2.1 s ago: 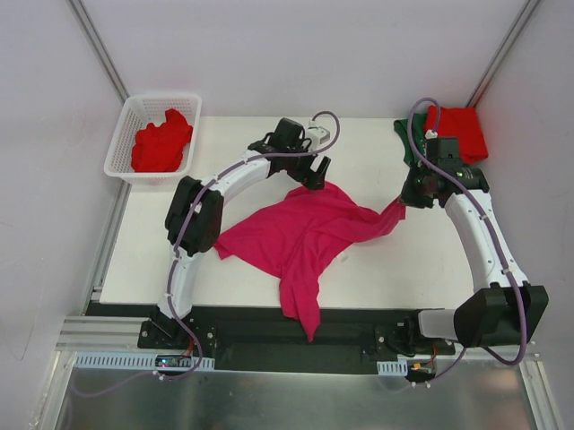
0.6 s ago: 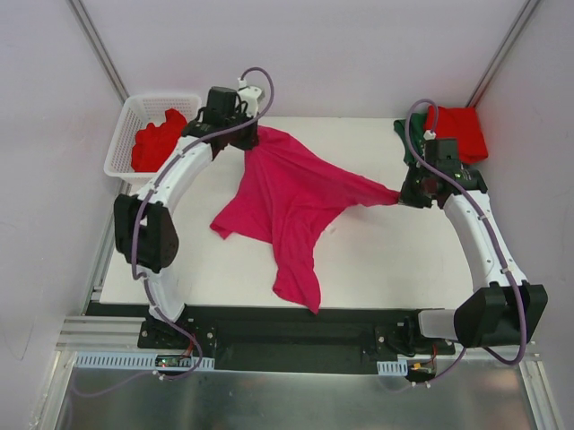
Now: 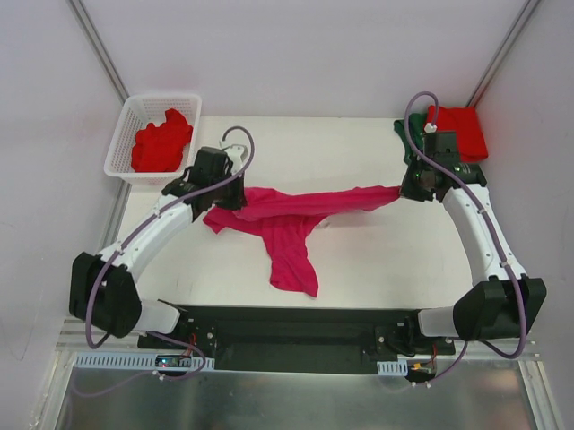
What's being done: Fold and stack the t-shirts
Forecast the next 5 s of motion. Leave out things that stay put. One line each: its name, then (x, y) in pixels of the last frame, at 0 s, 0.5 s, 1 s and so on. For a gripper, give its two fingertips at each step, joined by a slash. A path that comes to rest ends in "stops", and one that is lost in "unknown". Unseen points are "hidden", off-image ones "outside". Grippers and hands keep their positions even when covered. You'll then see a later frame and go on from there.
pink t-shirt: (291, 224) (309, 242) (305, 242) (305, 242) (305, 242) (305, 242) (301, 238) stops
robot's left gripper: (244, 201)/(245, 202) (262, 266)/(286, 272) (276, 225)/(301, 238) (264, 217)/(289, 225) (270, 224)/(289, 230) (277, 231)/(283, 233) (276, 225)/(277, 225) (240, 163)/(244, 164) (240, 204)/(256, 208) (259, 208)/(270, 211) (272, 218)/(281, 221)

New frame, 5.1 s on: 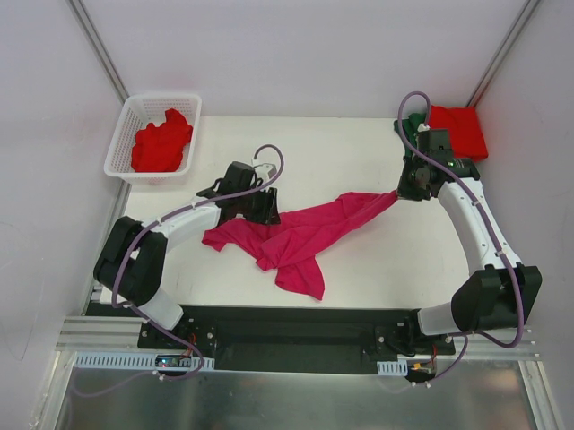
pink t-shirt: (300, 236) (300, 236) (299, 236) (297, 229) (296, 215) (298, 216) (302, 217) stops
robot's left gripper: (272, 218)/(280, 221) (272, 221)/(280, 223) (275, 224)/(275, 224) (271, 198)/(272, 198) (258, 183)/(259, 183) (255, 214)/(274, 221) (249, 221)/(272, 230) (252, 234)/(269, 239) (257, 235)/(269, 239) (261, 236)/(262, 236) (248, 218)/(249, 219)

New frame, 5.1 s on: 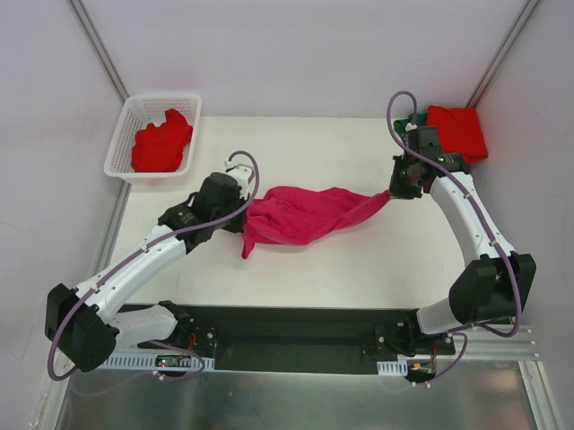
pink t-shirt: (304, 214) (295, 214) (291, 211) (288, 207) (289, 208) (289, 208) (289, 208) (289, 208) (289, 208) (288, 207) (288, 202)
robot's left gripper: (245, 218)/(246, 218) (221, 203)/(221, 203) (222, 181)/(223, 181) (229, 166)/(244, 169) (218, 181)/(246, 185) (219, 190)/(239, 191) (217, 189)/(235, 189) (222, 193)/(235, 193) (229, 193)/(230, 193) (224, 187)/(224, 187) (216, 161)/(217, 161)

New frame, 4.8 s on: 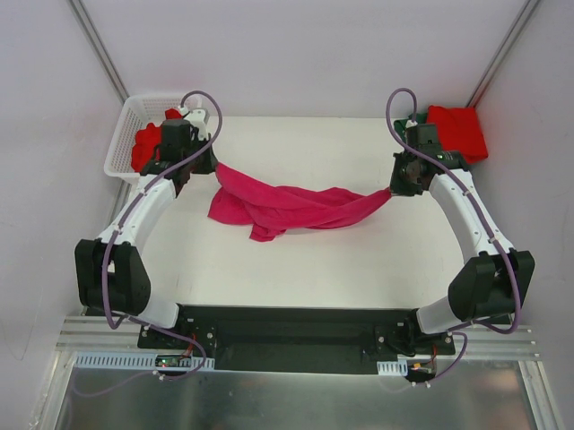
pink t-shirt: (287, 205) (289, 198) (306, 207) (324, 216) (318, 244) (306, 232) (298, 221) (310, 195) (335, 149) (322, 192) (317, 207)
robot's left gripper: (216, 161)/(217, 161) (215, 153)/(216, 153) (193, 113)/(193, 113) (130, 132)/(131, 132) (136, 144)/(137, 144) (210, 150)/(211, 150) (222, 135)/(223, 135) (215, 104)/(216, 104) (125, 101)/(126, 101) (157, 100)/(158, 101) (216, 133)/(217, 133)
robot's right gripper: (393, 193)/(393, 193) (399, 166)/(399, 166) (427, 130)/(427, 130) (504, 150)/(504, 150) (478, 147)/(478, 147) (378, 150)/(378, 150) (370, 128)/(370, 128) (405, 102)/(405, 102) (529, 121)/(529, 121) (482, 107)/(482, 107) (392, 125)/(392, 125)

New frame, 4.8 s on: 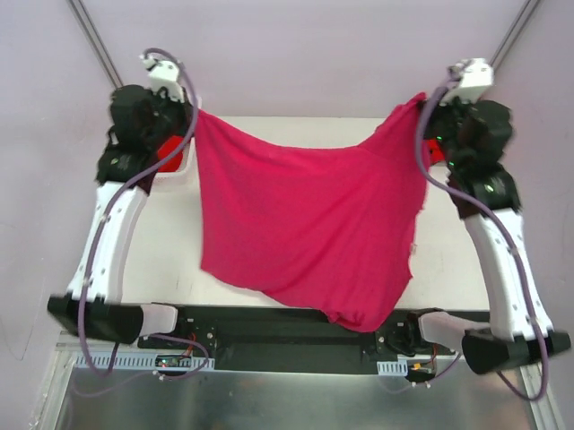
pink t-shirt: (314, 215) (320, 198) (326, 180) (319, 205) (310, 172) (333, 140) (349, 192) (333, 229) (307, 226) (298, 213) (297, 215)
robot's left gripper: (195, 107)/(196, 107) (213, 108)/(214, 108) (145, 92)/(147, 92) (145, 105)/(146, 105) (203, 110)/(203, 110) (158, 81)/(159, 81) (157, 109)/(158, 109) (196, 102)/(197, 102) (223, 150)/(223, 150) (222, 133)/(222, 133) (204, 131)/(230, 138)
robot's right gripper: (421, 102)/(421, 102) (400, 110)/(400, 110) (499, 95)/(499, 95) (492, 104)/(492, 104) (405, 111)/(405, 111) (487, 77)/(487, 77) (541, 152)/(541, 152) (412, 114)/(412, 114) (373, 145)/(373, 145) (374, 131)/(374, 131) (370, 138)/(394, 138)

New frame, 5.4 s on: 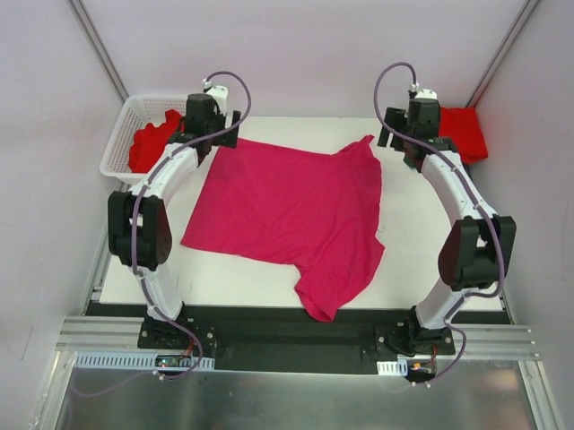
pink t-shirt: (297, 215) (297, 215) (297, 215) (297, 215) (294, 215) (290, 214) (287, 213) stops
robot's left gripper: (204, 129)/(234, 136) (255, 174)/(258, 175) (258, 182)/(258, 182) (258, 191)/(258, 191) (256, 191)/(257, 191) (242, 191)/(243, 192) stops
robot's right gripper: (384, 138)/(411, 142) (380, 188)/(401, 194) (376, 198)/(392, 204) (377, 190)/(394, 198) (380, 189)/(396, 198) (376, 186)/(391, 195) (364, 183)/(377, 192) (361, 178)/(370, 185) (355, 172)/(364, 179) (348, 162)/(355, 170) (345, 153)/(351, 160)

